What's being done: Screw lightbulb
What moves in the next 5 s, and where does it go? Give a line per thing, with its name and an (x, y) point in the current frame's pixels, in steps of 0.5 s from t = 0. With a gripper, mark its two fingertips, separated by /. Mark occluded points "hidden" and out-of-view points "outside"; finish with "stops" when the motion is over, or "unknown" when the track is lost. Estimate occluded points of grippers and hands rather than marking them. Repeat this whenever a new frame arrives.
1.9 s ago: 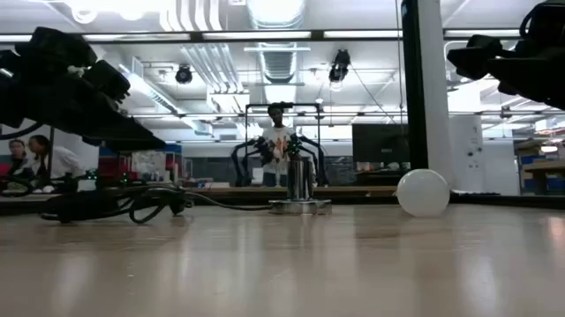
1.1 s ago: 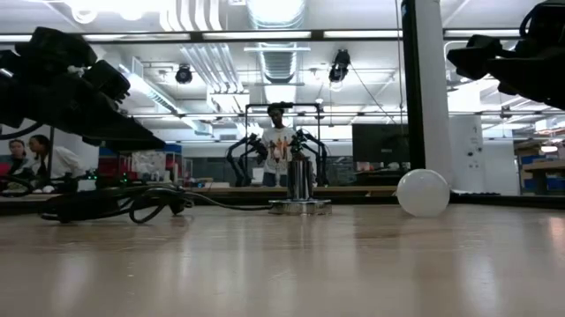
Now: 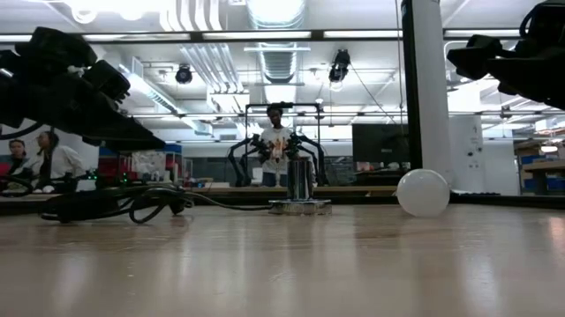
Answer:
robot's left gripper: (164, 147)/(152, 138) (164, 147)/(151, 138) (164, 147)/(152, 138) (164, 147)/(152, 138) (164, 147)/(152, 138) (164, 147)/(151, 138) (164, 147)/(151, 138) (164, 147)/(152, 138) (164, 147)/(152, 138) (174, 115)/(167, 93) (172, 48)/(159, 23)
robot's right gripper: (485, 65)/(448, 56) (485, 64)/(449, 56) (485, 65)/(449, 56) (485, 65)/(449, 56) (485, 65)/(448, 56) (485, 65)/(448, 56) (485, 64)/(449, 56) (485, 65)/(449, 56) (485, 65)/(449, 56) (485, 64)/(448, 55) (475, 13)/(441, 41)

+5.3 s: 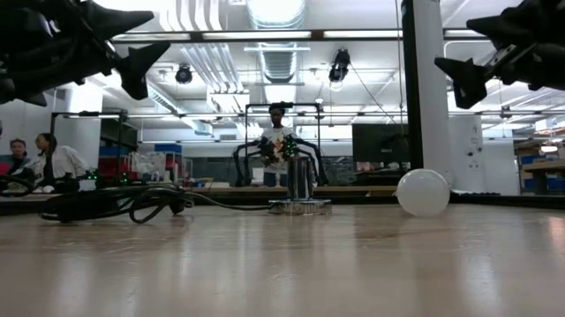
robot's left gripper: (171, 45)/(156, 19) outside outside (213, 7)/outside (254, 34)/(244, 8) (298, 28)/outside (318, 30)/(320, 5) (301, 61)/(313, 41) outside (299, 47)/(311, 24) (273, 89)/(274, 88)
robot's right gripper: (465, 27)/(434, 62) outside/(423, 17) outside/(381, 11) outside/(365, 19) outside/(342, 23) (338, 22)/(327, 53) (357, 53)/(343, 75) (380, 77)/(365, 100) (388, 64)/(375, 91) (386, 67)/(374, 93) (401, 111)/(390, 128)

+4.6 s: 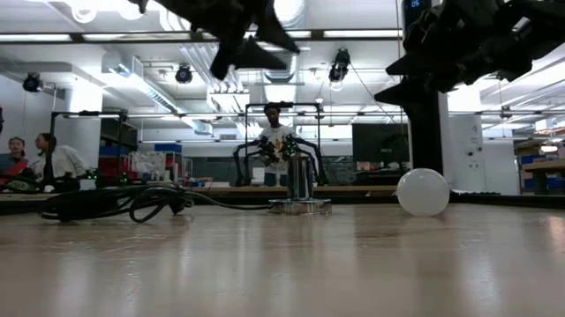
white light bulb: (423, 193) (423, 193) (423, 193) (431, 193) (416, 193) (398, 194) (412, 194) (413, 194) (388, 194) (360, 195) (343, 165)
robot's left gripper: (286, 64)/(298, 50) (267, 100)/(268, 99) (253, 112)/(256, 107) (247, 97)/(250, 90) (252, 100)/(254, 95) (252, 100)/(255, 95) (250, 104)/(253, 98) (230, 154)/(227, 148) (255, 189)/(252, 183) (284, 202)/(283, 197) (290, 121)/(288, 114)
robot's right gripper: (388, 71)/(376, 96) (405, 118)/(392, 133) (401, 148)/(390, 156) (430, 162)/(405, 165) (459, 198)/(420, 195) (429, 213)/(396, 210) (451, 179)/(413, 185) (450, 158)/(420, 174) (426, 184)/(394, 186) (406, 236)/(367, 231) (378, 210)/(362, 210)

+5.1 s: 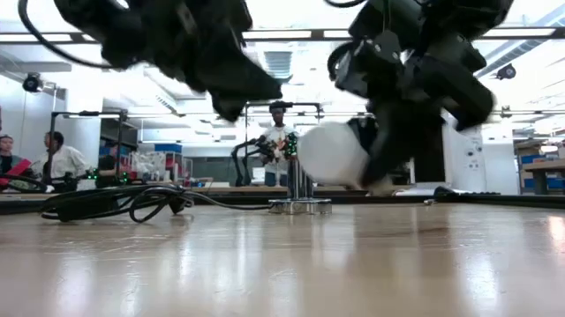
white light bulb: (340, 158) (319, 60) (300, 97) (297, 105) (295, 120) (293, 127) (291, 130) (289, 134) (290, 137) (289, 136) (305, 119)
robot's left gripper: (282, 95)/(280, 88) (248, 42)/(249, 40) (257, 57)/(261, 50) (272, 45)/(278, 35) (287, 59)/(294, 53) (292, 88)/(297, 84) (295, 99)/(299, 95) (293, 108)/(297, 104) (299, 101)/(302, 98) (303, 94)/(307, 91) (302, 65)/(306, 59)
robot's right gripper: (364, 185)/(352, 187) (309, 79)/(309, 86) (290, 110)/(289, 116) (288, 117)/(287, 122) (288, 138)/(289, 142) (288, 149)/(290, 154) (281, 144)/(283, 149) (282, 150)/(283, 153) (280, 146)/(284, 153) (283, 143)/(287, 149) (298, 126)/(301, 133)

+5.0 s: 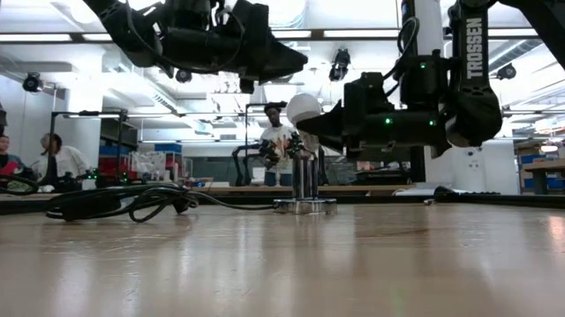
white light bulb: (305, 119) (301, 111) (290, 85) (290, 83) (293, 83) (299, 91) (304, 108) (305, 124) (306, 137) stops
robot's left gripper: (302, 65)/(306, 59) (300, 51)/(305, 42) (285, 35)/(288, 26) (282, 65)/(285, 52) (292, 85)/(297, 67) (295, 95)/(302, 80) (297, 106)/(306, 92) (295, 117)/(303, 107) (294, 116)/(303, 105) stops
robot's right gripper: (298, 126)/(301, 133) (296, 127)/(299, 132) (283, 95)/(284, 100) (285, 86)/(285, 92) (284, 90)/(285, 97) (284, 104)/(286, 110) (301, 121)/(304, 125) (296, 146)/(300, 149) (296, 153)/(300, 156) stops

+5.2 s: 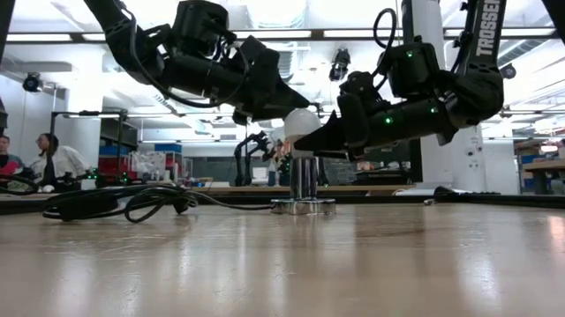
robot's left gripper: (297, 113)/(307, 105) (296, 110)/(306, 102) (274, 88)/(283, 80) (256, 109)/(259, 101) (275, 118)/(275, 117) (292, 130)/(292, 130) (286, 133)/(286, 133) (284, 113)/(284, 113) (281, 119)/(281, 119) (276, 115)/(276, 115) (282, 124)/(282, 124)
robot's right gripper: (296, 144)/(300, 149) (304, 142)/(307, 147) (312, 137)/(315, 143) (329, 157)/(331, 161) (333, 120)/(333, 120) (323, 124)/(323, 124) (326, 127)/(326, 127) (327, 126)/(327, 126) (323, 121)/(323, 121) (329, 130)/(329, 130) (327, 127)/(327, 127)

